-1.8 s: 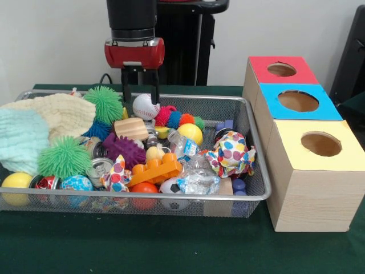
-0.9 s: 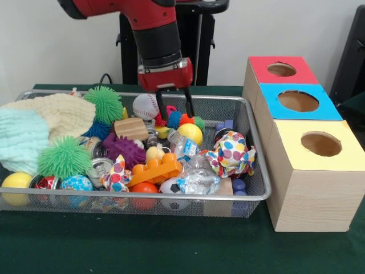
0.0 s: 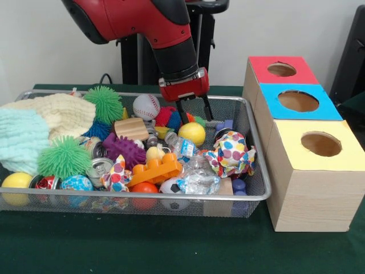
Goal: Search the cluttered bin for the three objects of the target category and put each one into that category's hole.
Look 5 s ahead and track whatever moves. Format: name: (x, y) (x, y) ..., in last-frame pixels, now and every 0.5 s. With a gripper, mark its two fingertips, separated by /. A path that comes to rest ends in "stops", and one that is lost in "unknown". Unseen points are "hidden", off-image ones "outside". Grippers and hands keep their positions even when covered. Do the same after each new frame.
yellow tennis ball: (192, 135) (190, 133) (188, 134) (186, 141) (184, 146) (184, 146) (184, 147) (184, 148) stops
gripper: (205, 121)/(188, 125) (203, 120)/(186, 124) (201, 122)/(183, 125) (195, 139)/(177, 142) (192, 149)/(174, 152) stops

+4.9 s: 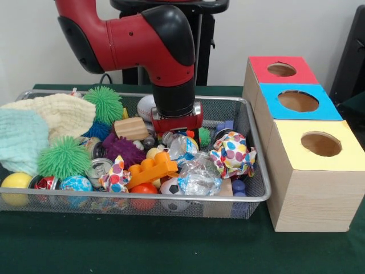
yellow plush toy: (155, 160) (155, 160) (154, 161) (153, 162) (152, 162) (152, 162) (151, 162) (149, 163) (145, 166) stops
yellow tennis ball: (185, 150) (185, 150) (185, 151) (185, 150) (182, 148) (181, 148) (178, 149) (175, 148) (166, 140) (154, 128) (148, 122)
crushed bottle with blue label: (181, 147) (181, 148) (179, 151) (177, 152) (174, 153) (173, 153) (172, 154) (171, 154) (169, 158) (166, 162) (167, 162)
crushed clear plastic bottle: (199, 175) (199, 175) (199, 176) (198, 177) (196, 178) (193, 179) stops
crumpled polka-dot paper: (233, 155) (233, 155) (233, 155) (232, 157) (232, 160) (230, 161) (230, 161) (229, 162) (224, 160) (217, 158) (217, 158)
orange toy brick: (152, 170) (152, 170) (149, 171) (147, 173) (145, 174) (145, 174) (143, 175) (141, 175) (134, 178) (128, 181) (129, 182)
gripper: (192, 152)/(173, 155) (191, 152)/(173, 155) (191, 154)/(173, 157) (190, 157)/(172, 158) (188, 160)/(169, 163) (187, 164)/(168, 167) (187, 165)/(168, 168) (179, 167)/(170, 169) (168, 159)/(158, 160) (157, 146)/(147, 146) (152, 142)/(141, 143)

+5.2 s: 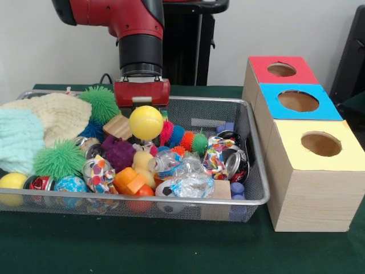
yellow plush toy: (144, 168) (145, 171) (145, 171) (145, 171) (146, 163) (157, 165) (157, 167) (159, 167) (164, 168) (160, 170) (160, 169)
yellow tennis ball: (146, 123) (137, 158) (137, 158) (137, 158) (108, 152) (98, 151) (94, 150) stops
crushed bottle with blue label: (168, 163) (171, 163) (171, 163) (171, 163) (180, 158) (181, 151) (183, 156) (186, 154) (190, 151) (187, 154) (186, 153)
crushed clear plastic bottle: (192, 178) (192, 178) (192, 178) (192, 178) (193, 180) (195, 181) (196, 180) (198, 180) (200, 178) (194, 174) (193, 173)
crumpled polka-dot paper: (217, 158) (217, 158) (217, 158) (217, 158) (221, 155) (225, 155) (227, 157) (230, 158) stops
gripper: (150, 142)/(139, 142) (132, 142)/(132, 142) (145, 144)/(123, 144) (154, 146)/(132, 146) (170, 155)/(150, 158) (180, 159)/(161, 163) (184, 167)/(166, 172) (185, 169)/(185, 169) (195, 161)/(195, 161) (190, 141)/(190, 141) (196, 130)/(176, 134)

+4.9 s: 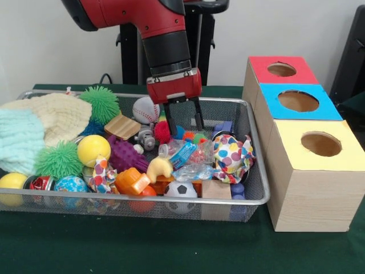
crushed clear plastic bottle: (193, 173) (193, 173) (193, 173) (193, 173) (193, 173) (193, 173) (193, 173) (192, 173) (190, 174) (185, 173) (184, 173)
gripper: (196, 130)/(176, 134) (199, 130)/(179, 134) (198, 129)/(178, 133) (186, 120)/(166, 123) (172, 117)/(151, 119) (178, 138)/(156, 140) (184, 154)/(163, 156) (187, 165)/(166, 166) (186, 170)/(164, 171) (159, 165)/(137, 166) (142, 161)/(119, 161)

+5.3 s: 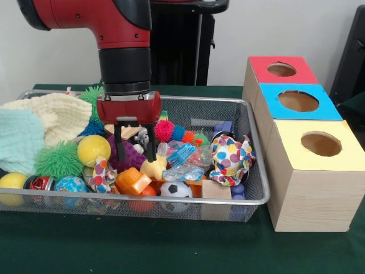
yellow plush toy: (153, 167) (153, 167) (154, 167) (160, 169) (164, 170) (167, 169) (168, 166) (164, 160) (160, 158) (156, 158) (151, 158)
crushed bottle with blue label: (185, 155) (185, 155) (185, 154) (187, 153) (189, 152) (190, 151) (190, 148) (187, 146) (186, 146) stops
crushed clear plastic bottle: (184, 173) (184, 173) (185, 173) (191, 172) (198, 173) (202, 173) (203, 171) (198, 168) (193, 168) (188, 168) (186, 168)
gripper: (145, 161)/(123, 161) (150, 165)/(128, 166) (161, 168)/(139, 170) (175, 172)/(154, 175) (187, 173)/(167, 177) (190, 173)/(169, 177) (194, 170)/(173, 174) (187, 162)/(166, 165) (172, 157)/(151, 159) (164, 158)/(143, 160) (157, 163)/(136, 165)

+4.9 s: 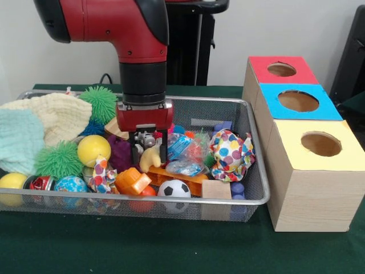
yellow plush toy: (151, 158) (149, 159) (150, 160) (154, 155) (159, 138) (171, 91) (190, 67) (223, 59) (275, 52) (289, 52) (289, 61)
crushed bottle with blue label: (184, 147) (182, 146) (183, 148) (186, 148) (192, 140) (174, 149) (169, 151) stops
gripper: (158, 162)/(137, 164) (155, 171)/(135, 174) (152, 176)/(141, 177) (148, 177)/(147, 177) (153, 158)/(153, 158) (162, 106)/(161, 106) (180, 83)/(180, 83) (217, 76)/(216, 77) (267, 66)/(266, 66) (279, 66)/(279, 66) (280, 81)/(279, 81)

